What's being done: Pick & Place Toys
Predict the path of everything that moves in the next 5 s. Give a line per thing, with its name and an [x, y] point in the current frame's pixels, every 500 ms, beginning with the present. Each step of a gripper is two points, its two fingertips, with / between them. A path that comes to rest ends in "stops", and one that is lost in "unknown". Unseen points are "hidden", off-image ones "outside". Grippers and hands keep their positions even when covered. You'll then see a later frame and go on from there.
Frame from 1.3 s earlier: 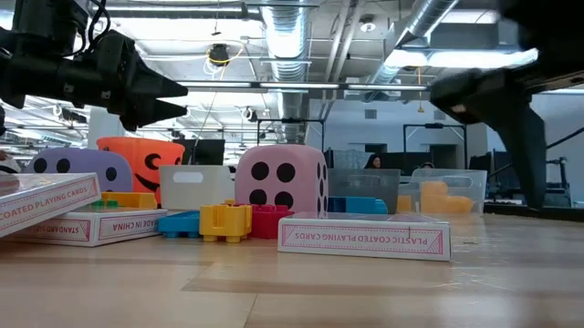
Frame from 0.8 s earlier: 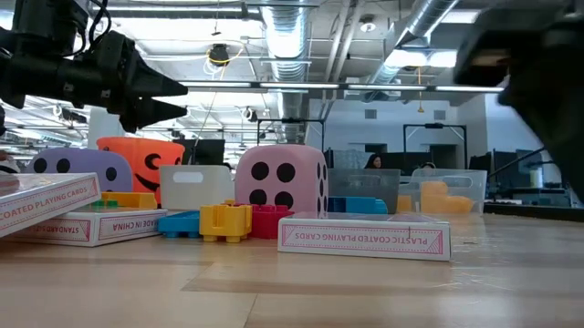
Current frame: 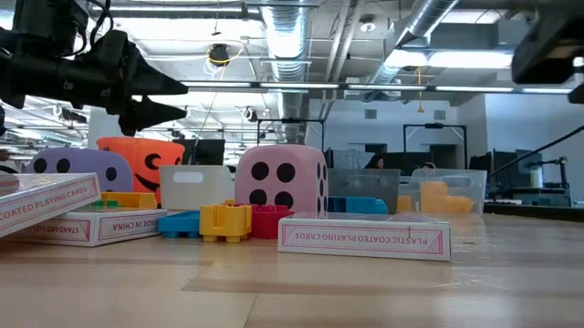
lime green block: hidden hidden hidden hidden hidden hidden [329, 59] [335, 120] [345, 136] [348, 135] hidden
robot's left gripper: [186, 114]/[188, 92] [186, 114]/[188, 91] [185, 115]/[187, 93] [185, 116]/[187, 93] [185, 116]/[188, 93] [185, 116]/[188, 92] [187, 105]/[189, 77] [188, 101]/[189, 73] stops
robot's right gripper: outside outside outside outside outside [565, 113]/[496, 111] [320, 59]/[325, 58] [330, 144]/[340, 142] [352, 136]/[363, 132] [343, 141]/[355, 139] [340, 145]/[362, 139]

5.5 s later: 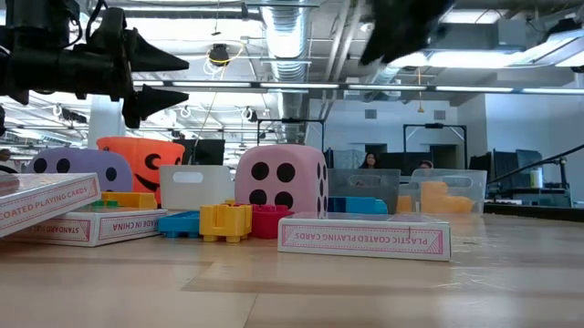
robot's left gripper: [188, 95]/[189, 66] [185, 60]/[181, 26] [211, 82]/[214, 64] [230, 92]/[228, 80] [205, 121]/[200, 118] [165, 158]/[151, 157] [209, 173]/[206, 179] [238, 165]/[240, 167] [225, 176]/[230, 178] [221, 194]/[227, 201] [230, 205]/[237, 212]
robot's right gripper: [363, 63]/[382, 63] [442, 33]/[458, 54] [414, 98]/[438, 114] [399, 120]/[427, 130] [390, 145]/[418, 142] [388, 152]/[415, 149] [384, 163]/[412, 159] [383, 166]/[410, 162] stops

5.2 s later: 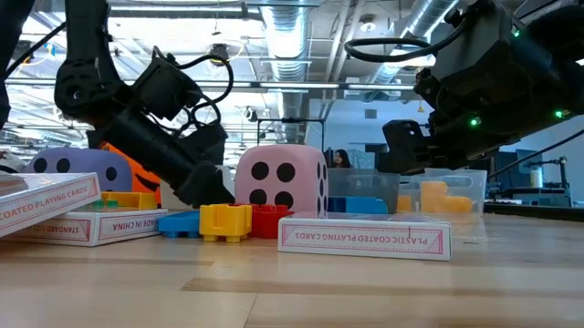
small yellow block: hidden hidden hidden [248, 97] [247, 80] [243, 62] [251, 39] [265, 31] [287, 41] [304, 50] [301, 54]
robot's left gripper: [236, 207]/[244, 214] [239, 210]/[243, 214] [246, 184]/[250, 185] [253, 98]/[256, 92] [255, 96]/[253, 79] [251, 70]/[246, 47] [251, 58]/[246, 32] [292, 61]/[289, 32] [314, 54]/[311, 23] [312, 61]/[309, 32] [313, 62]/[310, 28]
robot's right gripper: [380, 169]/[408, 165] [379, 169]/[408, 165] [379, 169]/[407, 166] [377, 168]/[405, 166] [347, 136]/[367, 124] [314, 75]/[329, 77] [295, 38]/[309, 42] [294, 37]/[307, 41] [294, 32]/[302, 38] [296, 34]/[301, 38] [297, 36]/[300, 38]

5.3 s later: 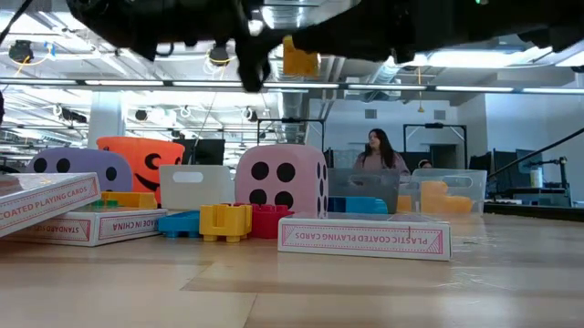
small yellow block: [300, 56] [322, 85] [336, 102] hidden hidden hidden hidden hidden hidden hidden hidden
robot's left gripper: [311, 20]/outside [269, 22]/outside [238, 45]/[240, 27] [230, 61]/[232, 46] [230, 62]/[232, 47] [229, 60]/[231, 43] [228, 50]/[224, 28] [224, 84]/[207, 79] [246, 70]/[219, 54] [246, 80]/[216, 70] [226, 146]/[198, 141]
robot's right gripper: [297, 43]/[300, 45] [312, 68]/[319, 68] [345, 113]/[351, 112] [349, 137]/[360, 138] [335, 142]/[351, 144] [335, 113]/[352, 125] [355, 81]/[373, 95] [358, 76]/[375, 92] [358, 75]/[374, 92] [355, 70]/[372, 89] [355, 70]/[372, 89]

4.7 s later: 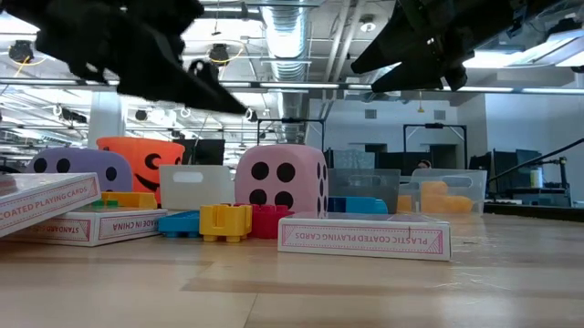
robot's left gripper: [243, 113]/[220, 107] [222, 148]/[188, 143] [206, 163]/[169, 159] [203, 161]/[173, 158] [210, 141]/[200, 139] [210, 169]/[210, 169] [220, 202]/[220, 202] stops

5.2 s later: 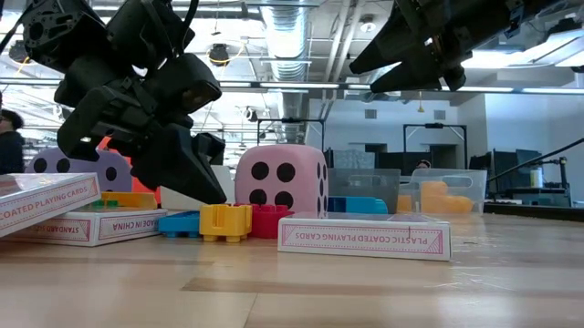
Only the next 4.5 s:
blue flat block: [183, 223] [183, 223] [188, 220] [204, 214] [211, 214] stops
red block: [268, 221] [268, 221] [270, 221] [279, 220] stops
pink foam die: [281, 186] [281, 186] [281, 186] [287, 186] [294, 186] stops
robot's left gripper: [221, 200]/[221, 200] [221, 200]/[221, 200] [210, 211]/[210, 211] [222, 211]/[222, 211] [232, 201]/[232, 201] [248, 135]/[248, 135] [234, 117]/[234, 117] [212, 145]/[212, 145] [192, 194]/[192, 194] [203, 196]/[203, 196]

